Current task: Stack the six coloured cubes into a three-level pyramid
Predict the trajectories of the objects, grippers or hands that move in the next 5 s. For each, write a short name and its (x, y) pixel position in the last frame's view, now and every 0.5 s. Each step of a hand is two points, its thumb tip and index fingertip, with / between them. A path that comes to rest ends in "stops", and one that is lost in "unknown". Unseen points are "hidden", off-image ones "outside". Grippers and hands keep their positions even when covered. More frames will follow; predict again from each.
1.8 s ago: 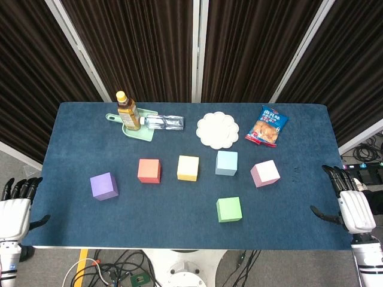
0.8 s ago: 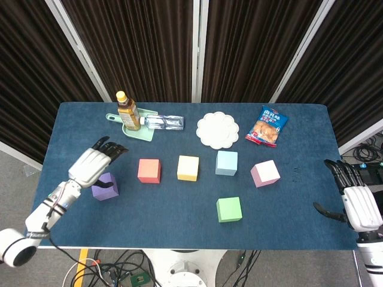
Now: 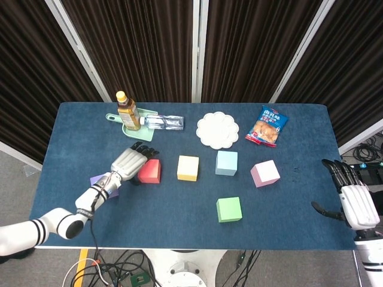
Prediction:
yellow cube: (188, 168) (188, 168) (188, 168) (188, 168) (188, 168) (188, 168) (188, 168) (188, 168) (187, 168) (182, 171) (175, 171)
left robot hand: (141, 183)/(159, 152) (145, 183)/(159, 157) (150, 183)/(161, 159) (152, 183)/(163, 158) (151, 183)/(164, 156) (136, 182)/(150, 152) (113, 184)/(124, 151) (108, 188)/(116, 155) stops
right robot hand: (312, 202)/(322, 160) (313, 203)/(325, 161) (314, 203)/(326, 161) (313, 204)/(325, 162) (307, 204)/(316, 162) (284, 201)/(285, 159) (240, 192)/(233, 152) (207, 185)/(196, 147) (193, 182)/(183, 146) (187, 181)/(177, 147) (180, 181)/(169, 148)

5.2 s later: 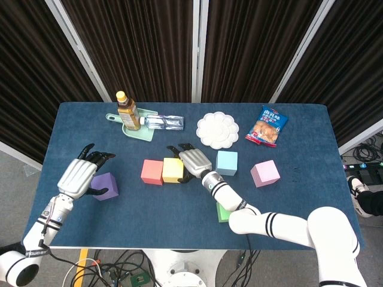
light blue cube: (226, 163) (226, 163) (226, 163) (226, 163) (226, 163) (226, 163) (226, 163) (226, 163) (226, 163) (225, 162) (211, 166)
right robot hand: (178, 180)/(167, 147) (175, 179)/(163, 146) (176, 182)/(164, 149) (175, 182)/(163, 149) (174, 183)/(162, 150) (174, 183)/(162, 151) (175, 184)/(163, 152) (215, 170)/(208, 133) (224, 173)/(218, 137) (224, 171)/(219, 137) (211, 175)/(203, 141)

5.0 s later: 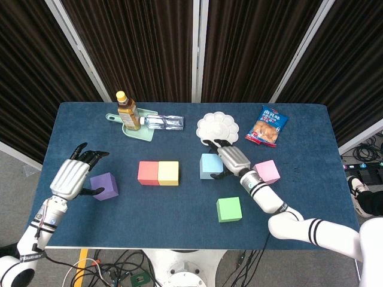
light blue cube: (211, 166) (194, 172) (192, 173) (190, 173) (189, 173) stops
right robot hand: (211, 175)/(203, 141) (194, 181)/(183, 149) (191, 182)/(181, 149) (190, 181)/(179, 149) (188, 182)/(178, 149) (188, 182)/(177, 149) (192, 182)/(182, 149) (194, 184)/(184, 151) (193, 185)/(182, 152) (190, 184)/(180, 152) (190, 184)/(180, 152)

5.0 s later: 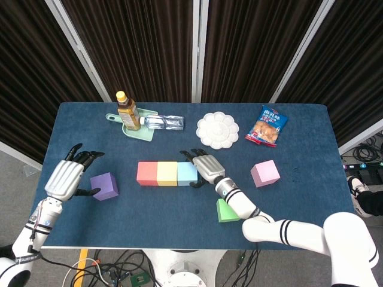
purple cube: (104, 186) (104, 186) (104, 186) (104, 186) (104, 186) (104, 186) (104, 186) (106, 182) (113, 168) (138, 163) (147, 164)
left robot hand: (100, 189)/(105, 154) (101, 189)/(105, 154) (101, 188)/(105, 152) (99, 188)/(102, 152) (101, 191)/(106, 156) (105, 198)/(110, 160) (107, 199)/(110, 163) (109, 192)/(110, 165) (114, 179)/(119, 154) (138, 174)/(146, 149) (148, 175)/(157, 150)
right robot hand: (190, 184)/(180, 152) (194, 183)/(185, 149) (205, 173)/(197, 141) (198, 177)/(186, 143) (213, 168)/(205, 132) (234, 164)/(230, 126) (240, 166)/(236, 129) (242, 166)/(240, 129) (246, 164)/(245, 126) (250, 164)/(251, 126) (251, 164)/(252, 126)

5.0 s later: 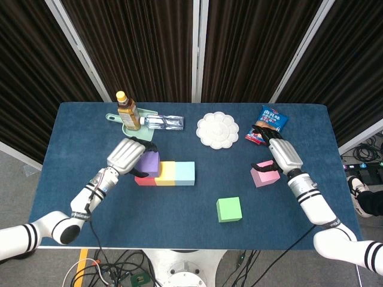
pink cube: (265, 173) (265, 173) (265, 173) (265, 173) (265, 173) (265, 173) (265, 173) (265, 173) (263, 173) (242, 167) (217, 170)
left robot hand: (148, 175)/(157, 150) (153, 176)/(161, 152) (154, 177)/(162, 154) (154, 177)/(162, 152) (153, 177)/(163, 150) (151, 178)/(164, 146) (139, 178)/(150, 138) (107, 176)/(108, 133) (102, 178)/(101, 134) (99, 178)/(95, 135) (96, 178)/(91, 135)
right robot hand: (251, 164)/(252, 126) (253, 164)/(253, 126) (253, 164)/(253, 126) (252, 164)/(253, 125) (252, 164)/(253, 125) (254, 164)/(255, 126) (262, 172)/(261, 134) (273, 185)/(264, 147) (266, 182)/(254, 151) (245, 176)/(236, 142) (218, 178)/(210, 146)

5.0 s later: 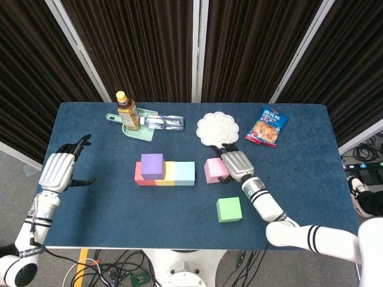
pink cube: (217, 170) (217, 171) (217, 171) (216, 169) (219, 162) (199, 164) (186, 166) (179, 166) (177, 166) stops
left robot hand: (96, 178)/(91, 135) (95, 178)/(88, 134) (93, 177)/(85, 133) (91, 177)/(83, 133) (90, 178)/(83, 134) (91, 183)/(89, 140) (92, 186)/(92, 144) (92, 187)/(91, 144) stops
right robot hand: (218, 178)/(210, 146) (223, 182)/(207, 149) (226, 181)/(204, 155) (222, 180)/(208, 156) (226, 174)/(212, 146) (206, 176)/(191, 149) (193, 177)/(178, 151) (186, 178)/(171, 151) (184, 178)/(169, 151) stops

